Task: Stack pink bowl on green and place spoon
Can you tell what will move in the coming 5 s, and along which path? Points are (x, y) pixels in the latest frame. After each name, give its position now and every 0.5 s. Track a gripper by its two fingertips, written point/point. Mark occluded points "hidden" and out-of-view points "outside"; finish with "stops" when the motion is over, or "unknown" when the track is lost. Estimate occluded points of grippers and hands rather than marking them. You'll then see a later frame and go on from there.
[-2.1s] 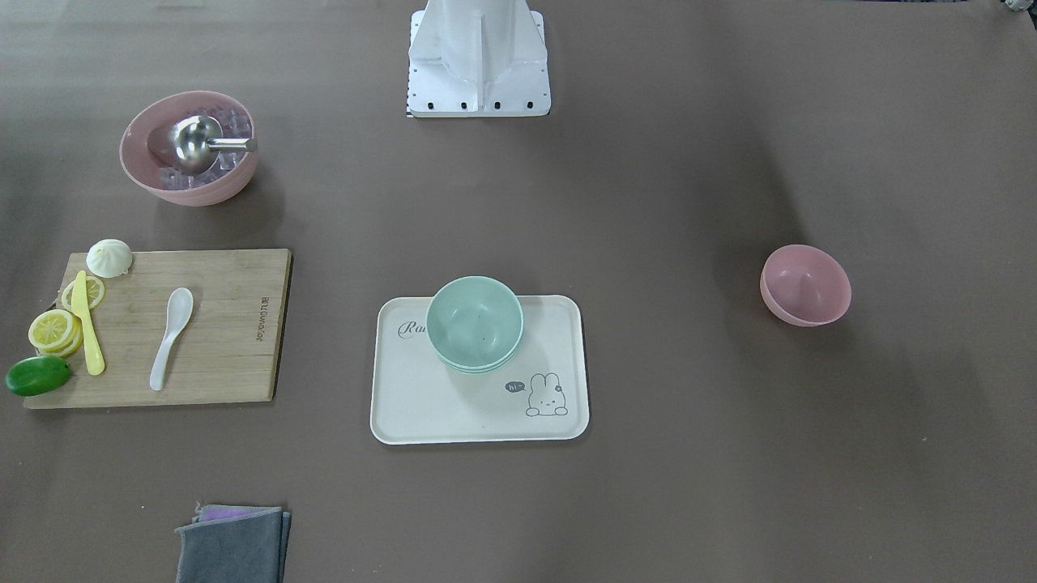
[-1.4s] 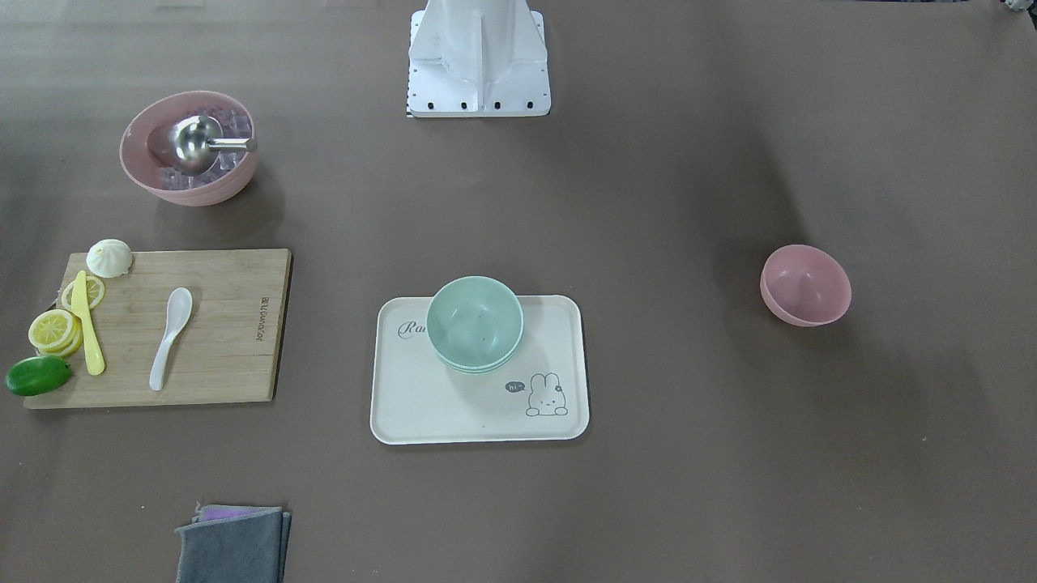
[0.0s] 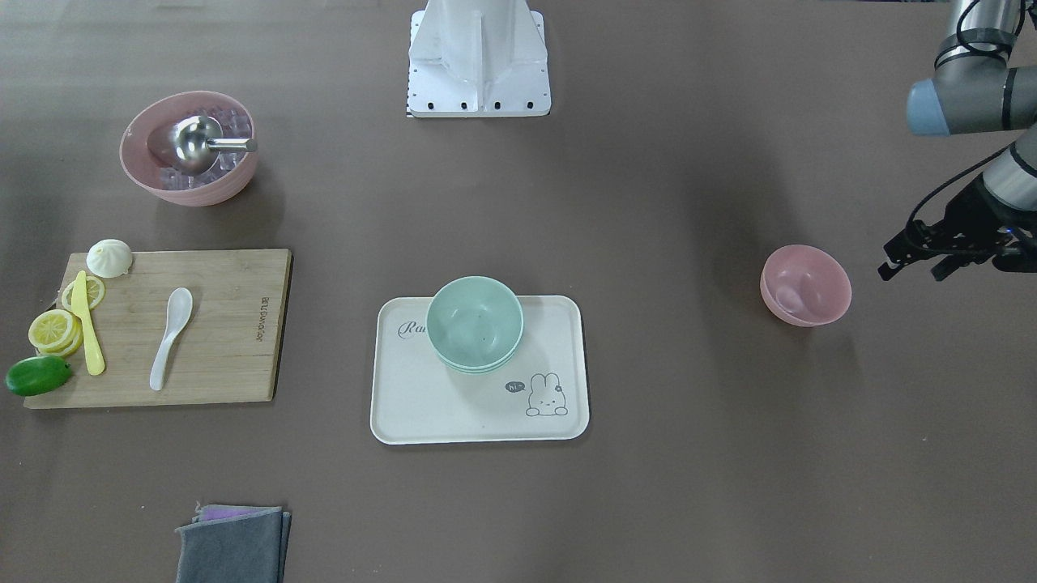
small pink bowl: (805, 287) (805, 287) (799, 286) (793, 285) (757, 290) (682, 295) (608, 295) (539, 292) (481, 291) (476, 300) (476, 309)
white soup spoon: (172, 334) (172, 334) (172, 334) (172, 334) (172, 334) (172, 334) (172, 334) (172, 334) (172, 334) (213, 339) (278, 347)
robot's left gripper: (933, 278)/(882, 276) (869, 276)/(821, 273) (855, 287)/(817, 286) (828, 289)/(826, 289) (776, 295)/(774, 295) (668, 285)/(666, 286) (586, 273)/(583, 274) (552, 278)/(549, 279) (530, 287)/(527, 287) (522, 291)/(520, 292) (548, 293)/(510, 297)
robot's right gripper: outside outside outside outside (28, 359)/outside (152, 348)/(91, 354) (200, 329)/(148, 332) (189, 330)/(160, 332) (185, 331)/(168, 332) (189, 333)/(172, 334) (234, 348)/(217, 349)

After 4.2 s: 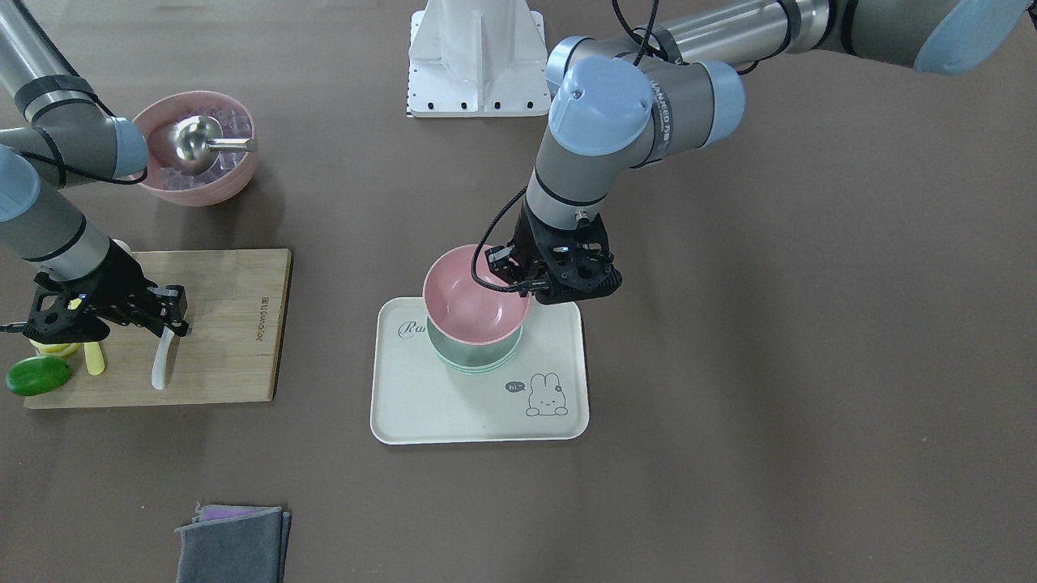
small pink bowl: (476, 295) (476, 304) (476, 313) stops
white soup spoon: (172, 334) (237, 342) (302, 350) (359, 353) (408, 350) (457, 347) stops
robot's left gripper: (526, 290)/(523, 290) (520, 293)/(516, 294) (602, 283)/(548, 289) (772, 259)/(716, 259) (807, 259)/(751, 259) (816, 260)/(762, 261) (900, 245)/(843, 243) (1010, 236)/(949, 228) outside/(1006, 230) outside/(1019, 235) outside
robot's right gripper: (185, 331)/(168, 332) (198, 337)/(181, 338) (272, 353)/(254, 353) (432, 340)/(415, 337) (481, 333)/(463, 330) (415, 310)/(360, 304) (204, 326)/(138, 326) outside outside stops

